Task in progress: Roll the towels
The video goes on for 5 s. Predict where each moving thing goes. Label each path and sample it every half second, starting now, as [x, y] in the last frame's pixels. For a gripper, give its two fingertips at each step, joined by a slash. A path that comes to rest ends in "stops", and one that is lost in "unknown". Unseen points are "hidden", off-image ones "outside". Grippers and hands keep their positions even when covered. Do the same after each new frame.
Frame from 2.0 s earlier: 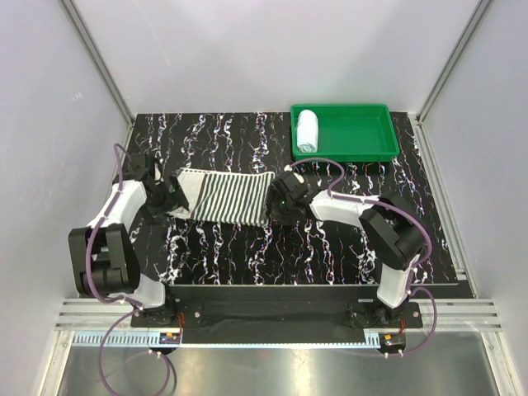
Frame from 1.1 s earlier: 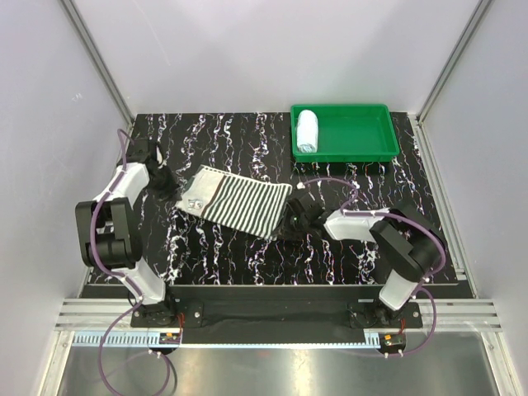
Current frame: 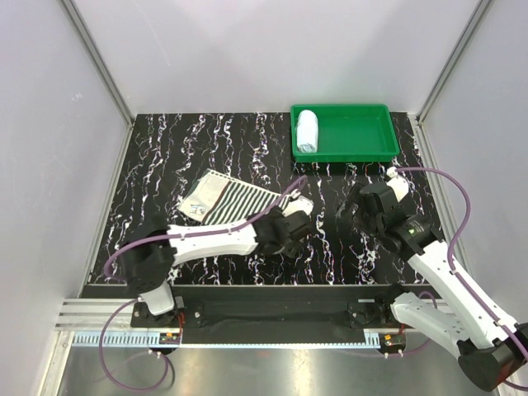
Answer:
robot's left gripper: [271, 231]/[289, 242] [271, 239]/[286, 248] [275, 241]/[278, 242] [278, 243]/[278, 243] [273, 239]/[273, 239] [269, 239]/[269, 239] [266, 241]/[266, 241] [251, 237]/[260, 233] [265, 231]/[276, 234] [261, 241]/[272, 246] [256, 238]/[273, 246]
robot's right gripper: [340, 209]/[366, 222] [339, 218]/[364, 232] [338, 219]/[364, 232] [325, 215]/[347, 226] [300, 207]/[316, 215] [283, 208]/[285, 210] [277, 215]/[277, 215] stops

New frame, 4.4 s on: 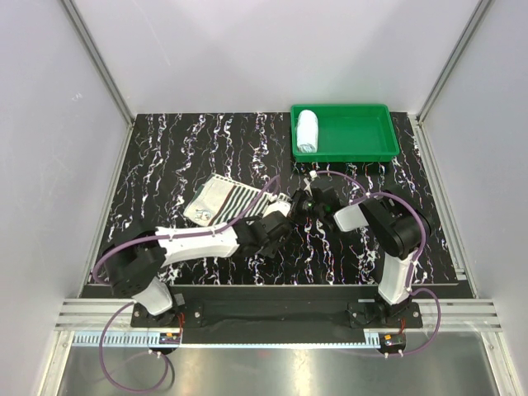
green and white striped towel: [238, 210] [239, 209] [241, 209] [249, 211] [257, 223] [256, 224] [252, 225] [244, 224] [238, 221] stops
robot's left gripper: [262, 241]/[272, 246] [256, 238]/[273, 246] [262, 238]/[264, 239] [272, 246]/[274, 246] [272, 255]/[274, 255] [267, 253]/[268, 252] [263, 252]/[264, 250] [258, 251]/[259, 249] [242, 245]/[253, 237] [230, 226]/[255, 227] [254, 229]/[276, 244]
robot's right gripper: [274, 215]/[274, 215] [275, 215]/[275, 215] [275, 215]/[275, 215] [283, 199]/[301, 209] [314, 175]/[337, 185] [309, 205]/[328, 214] [278, 219]/[283, 221] [266, 219]/[270, 221] [263, 215]/[267, 217] stops

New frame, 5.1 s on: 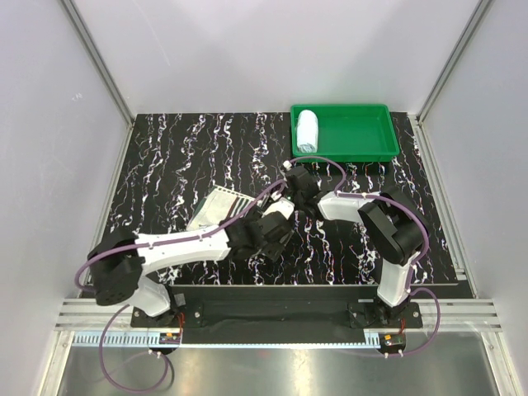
green and white striped towel: [234, 221] [233, 221] [233, 223] [237, 227] [243, 233] [243, 238] [244, 240] [245, 241] [245, 242] [253, 243] [263, 244]
robot's left gripper: [253, 230]/[275, 245] [247, 238]/[269, 252] [251, 244]/[263, 250] [255, 246]/[259, 247] [263, 257]/[266, 257] [259, 260]/[261, 259] [263, 261]/[264, 259] [263, 259]/[264, 257] [262, 260]/[266, 251] [258, 252]/[265, 246] [236, 237]/[255, 239]
robot's right gripper: [260, 215]/[264, 216] [260, 215]/[264, 216] [260, 216]/[264, 217] [270, 208]/[286, 213] [298, 183]/[317, 190] [286, 214]/[301, 220] [262, 233]/[279, 238] [262, 236]/[275, 241] [264, 237]/[269, 238] [275, 240]/[280, 240] [284, 237]/[290, 237]

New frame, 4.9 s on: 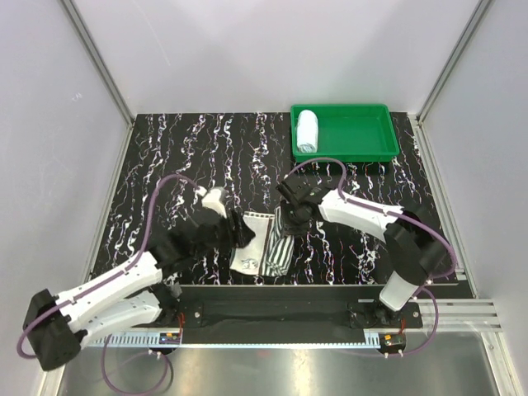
green and white striped towel: [262, 244] [264, 245] [264, 245] [264, 246] [264, 247] [258, 247] [252, 247] [249, 246] [252, 245] [266, 245] [280, 247]
robot's left gripper: [236, 233]/[254, 233] [256, 244]/[277, 252] [270, 254]/[290, 265] [282, 263]/[288, 266] [278, 267]/[283, 269] [264, 267]/[268, 268] [253, 268]/[256, 267] [254, 267]/[258, 265] [248, 267]/[258, 264] [239, 258]/[262, 261] [268, 256]/[291, 273]
robot's right gripper: [284, 237]/[289, 237] [285, 240]/[291, 240] [285, 240]/[291, 240] [285, 241]/[291, 241] [279, 239]/[301, 237] [292, 194]/[314, 200] [273, 231]/[290, 236] [258, 239]/[269, 243] [263, 239]/[265, 240] [277, 240]/[280, 241] [292, 243]/[295, 243]

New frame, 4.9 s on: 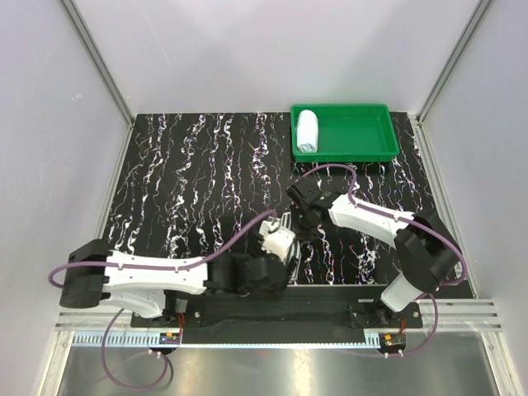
green and white striped towel: [280, 247] [280, 248] [280, 248] [273, 248] [265, 247] [259, 246] [255, 247] [252, 247] [253, 246] [274, 199] [319, 120]
robot's left gripper: [266, 255]/[289, 271] [288, 265]/[309, 283] [287, 267]/[299, 276] [286, 272]/[286, 272] [268, 269]/[268, 270] [254, 265]/[254, 265] [252, 264]/[252, 264] [250, 266]/[250, 266] [242, 273]/[252, 267] [224, 255]/[248, 252] [210, 244]/[237, 245]
robot's right gripper: [292, 243]/[295, 243] [295, 244]/[298, 244] [294, 244]/[297, 245] [287, 244]/[308, 244] [300, 206]/[324, 211] [287, 225]/[308, 231] [266, 237]/[282, 243] [251, 241]/[264, 247] [253, 245]/[256, 246] [271, 200]/[274, 201] [322, 109]/[325, 111]

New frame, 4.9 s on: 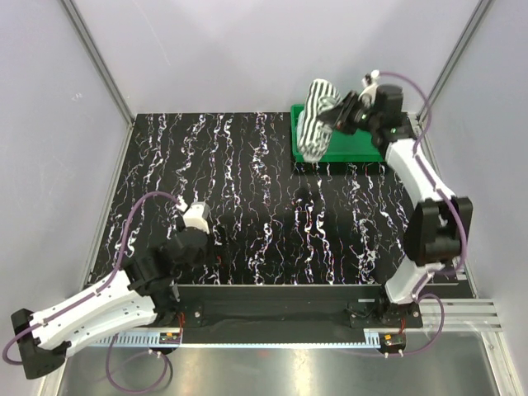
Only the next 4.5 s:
green and white striped towel: [318, 120] [327, 125] [332, 128] stops
robot's left gripper: [211, 245]/[238, 246] [214, 240]/[240, 241] [217, 244]/[242, 245] [219, 243]/[243, 244] [219, 245]/[244, 245] [219, 245]/[244, 245] [218, 239]/[243, 240] [201, 218]/[227, 216] [184, 212]/[213, 210] [158, 199]/[188, 192]
robot's right gripper: [317, 119]/[320, 121] [336, 117]/[337, 119] [334, 133]/[336, 135] [322, 131]/[338, 139] [326, 131]/[342, 140] [334, 119]/[351, 129] [344, 120]/[363, 130] [345, 150]/[368, 153] [350, 168]/[372, 172] [349, 178]/[371, 182]

